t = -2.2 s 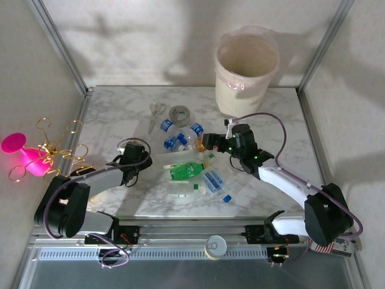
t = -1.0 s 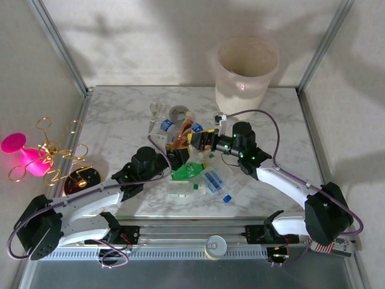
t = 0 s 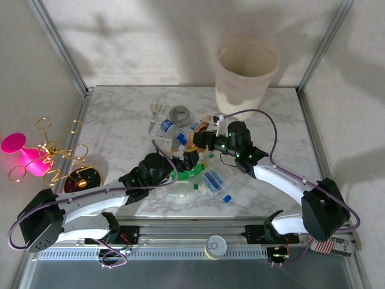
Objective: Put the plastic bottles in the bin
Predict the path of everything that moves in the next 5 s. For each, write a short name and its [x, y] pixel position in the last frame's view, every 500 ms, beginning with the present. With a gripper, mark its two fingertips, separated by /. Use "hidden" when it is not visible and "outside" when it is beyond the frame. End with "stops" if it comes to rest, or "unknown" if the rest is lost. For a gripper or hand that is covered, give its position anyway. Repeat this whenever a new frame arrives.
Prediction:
brown-label bottle: [197, 133] [230, 100] [243, 53] [240, 61] hidden hidden hidden hidden hidden hidden hidden
robot's left gripper: [177, 144]/[196, 148] [147, 149]/[162, 141] [144, 155]/[156, 144] [145, 157]/[157, 147] [148, 158]/[160, 148] [151, 155]/[164, 145] [164, 151]/[177, 142] [173, 149]/[187, 142] [170, 148]/[184, 140] stops
robot's right gripper: [192, 135]/[200, 134] [225, 95]/[235, 96] [242, 41]/[254, 42] [235, 51]/[250, 52] [236, 45]/[258, 46] [222, 100]/[242, 96] [212, 151]/[230, 148] [216, 165]/[232, 164] [215, 165]/[230, 164] [211, 167]/[228, 165] [214, 168]/[229, 166]

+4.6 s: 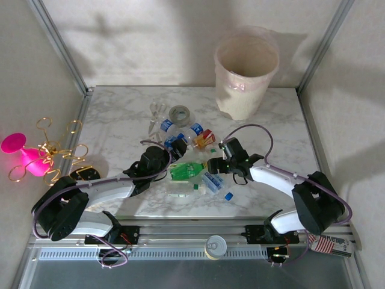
clear bottle with green neck band: [218, 161] [219, 161] [224, 151] [238, 118] [252, 65] [252, 54] hidden hidden hidden hidden hidden
robot's left gripper: [168, 149]/[183, 141] [168, 149]/[183, 141] [166, 148]/[181, 140] [146, 142]/[160, 132] [128, 152]/[140, 140] [129, 158]/[140, 146] [130, 159]/[141, 147] [138, 156]/[150, 144] [158, 146]/[176, 137] [163, 139]/[184, 142] [165, 147]/[184, 155]
robot's right gripper: [211, 166]/[228, 164] [214, 168]/[229, 166] [218, 160]/[229, 159] [230, 133]/[242, 133] [247, 69]/[259, 71] [248, 53]/[258, 56] [242, 49]/[260, 56] [246, 65]/[265, 70] [237, 113]/[254, 118] [232, 138]/[248, 143] [233, 138]/[249, 144]

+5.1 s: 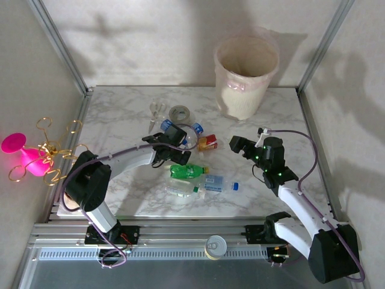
clear unlabelled bottle: [179, 157] [171, 155] [170, 155] [170, 155] [170, 155] [167, 153] [161, 147] [166, 143] [182, 144] [189, 142] [190, 134]
robot's left gripper: [166, 147]/[184, 156] [153, 148]/[173, 154] [146, 150]/[167, 149] [147, 162]/[157, 143] [148, 168]/[152, 148] [153, 167]/[155, 151] [150, 162]/[151, 148] [144, 145]/[147, 132] [170, 144]/[177, 133] [174, 143]/[181, 133] [161, 138]/[171, 122]
robot's right gripper: [233, 138]/[249, 143] [234, 138]/[250, 143] [233, 138]/[249, 143] [233, 139]/[249, 145] [235, 141]/[251, 145] [236, 141]/[253, 146] [235, 142]/[251, 146] [214, 145]/[227, 142] [187, 147]/[197, 139] [186, 152]/[192, 147] [189, 148]/[196, 144]

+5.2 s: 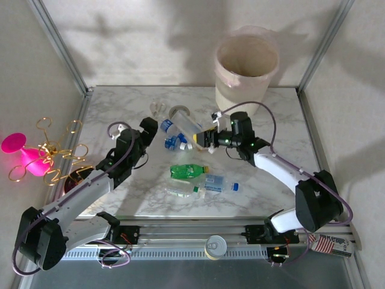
clear unlabelled bottle: [191, 130] [220, 90] [248, 49] hidden hidden hidden hidden hidden hidden hidden hidden
blue-label bottle with white cap: [168, 141] [168, 141] [168, 141] [168, 141] [168, 141] [168, 141] [168, 141] [167, 143] [166, 141] [175, 135] [185, 132]
robot's left gripper: [145, 138]/[153, 121] [146, 149]/[156, 135] [146, 151]/[155, 137] [144, 151]/[153, 137] [148, 138]/[161, 125] [157, 146]/[168, 131] [162, 150]/[171, 135] [162, 151]/[169, 139] [161, 149]/[167, 139] [170, 134]/[177, 125] [184, 136]/[191, 128]
robot's right gripper: [195, 136]/[203, 133] [236, 69]/[247, 69] [245, 53]/[257, 56] [244, 52]/[264, 57] [236, 91]/[256, 93] [230, 126]/[247, 130] [233, 129]/[250, 134] [231, 130]/[249, 133] [228, 132]/[244, 134] [207, 139]/[222, 137] [191, 148]/[203, 144]

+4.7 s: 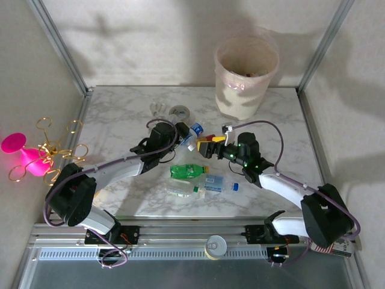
blue-label bottle with white cap: [181, 132] [187, 132] [188, 133] [203, 129] [234, 81] [241, 62] [235, 67] [232, 67] stops
robot's left gripper: [178, 135]/[185, 127] [187, 139]/[194, 131] [187, 142]/[196, 132] [163, 131]/[172, 117] [150, 144]/[157, 130] [151, 151]/[157, 136] [153, 151]/[158, 137] [169, 143]/[180, 132] [175, 144]/[188, 133] [176, 141]/[189, 131] [169, 141]/[182, 131]
robot's right gripper: [199, 144]/[212, 140] [187, 148]/[198, 143] [187, 146]/[194, 143] [199, 139]/[208, 136] [230, 92]/[241, 91] [240, 60]/[251, 61] [237, 55]/[255, 59] [245, 82]/[266, 85] [215, 150]/[231, 146] [199, 176]/[217, 167] [202, 186]/[219, 173]

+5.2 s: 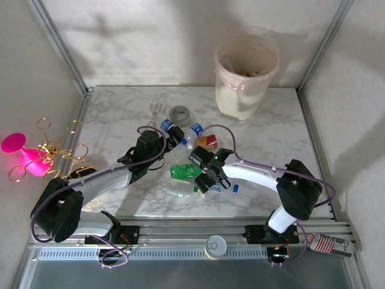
light-blue-label bottle with blue cap: [217, 184] [217, 182] [217, 182] [219, 154] [233, 96] [245, 60] [248, 53] [245, 68] stops
robot's left gripper: [168, 142]/[180, 131] [167, 143]/[179, 132] [166, 143]/[179, 132] [165, 143]/[177, 131] [161, 146]/[173, 134] [155, 148]/[167, 136] [151, 150]/[164, 138] [151, 150]/[163, 138] [155, 155]/[169, 145] [164, 188]/[178, 176] [167, 200]/[178, 183]
robot's right gripper: [204, 186]/[220, 173] [207, 184]/[221, 173] [209, 183]/[218, 176] [208, 156]/[217, 152] [222, 95]/[230, 93] [250, 44]/[259, 46] [245, 42]/[256, 45] [242, 41]/[263, 45] [218, 92]/[241, 90] [224, 130]/[246, 130] [226, 140]/[245, 139]

